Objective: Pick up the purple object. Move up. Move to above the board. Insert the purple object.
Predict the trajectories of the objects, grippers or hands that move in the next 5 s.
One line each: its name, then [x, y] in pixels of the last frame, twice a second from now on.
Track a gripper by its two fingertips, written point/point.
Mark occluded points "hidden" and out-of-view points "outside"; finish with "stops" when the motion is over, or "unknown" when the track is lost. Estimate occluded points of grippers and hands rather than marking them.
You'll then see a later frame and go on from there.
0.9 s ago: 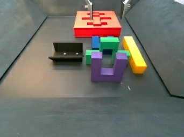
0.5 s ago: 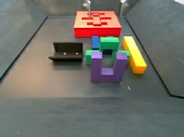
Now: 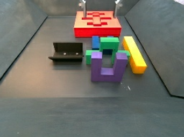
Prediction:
purple U-shaped block: [108, 67] [108, 67] [108, 67] [108, 67] [108, 67] [108, 67] [107, 67] [106, 67] [104, 65] [107, 66] [108, 53]
gripper: [85, 16]/[112, 17] [73, 20]/[106, 22] [69, 42]/[101, 44] [79, 50]/[109, 52] [72, 54]/[100, 57] [78, 55]/[105, 57] [80, 62]/[106, 63] [87, 62]/[99, 62] [85, 60]/[97, 61] [88, 61]/[99, 61] [87, 49]/[100, 49]

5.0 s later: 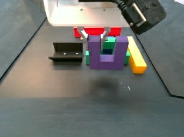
purple U-shaped block: [108, 53] [114, 17] [114, 4] hidden hidden hidden hidden [96, 1] [95, 5] [94, 5] [97, 6]
gripper: [87, 49]/[100, 49] [86, 4]/[104, 4] outside outside outside outside outside outside outside outside [87, 0]/[94, 1]

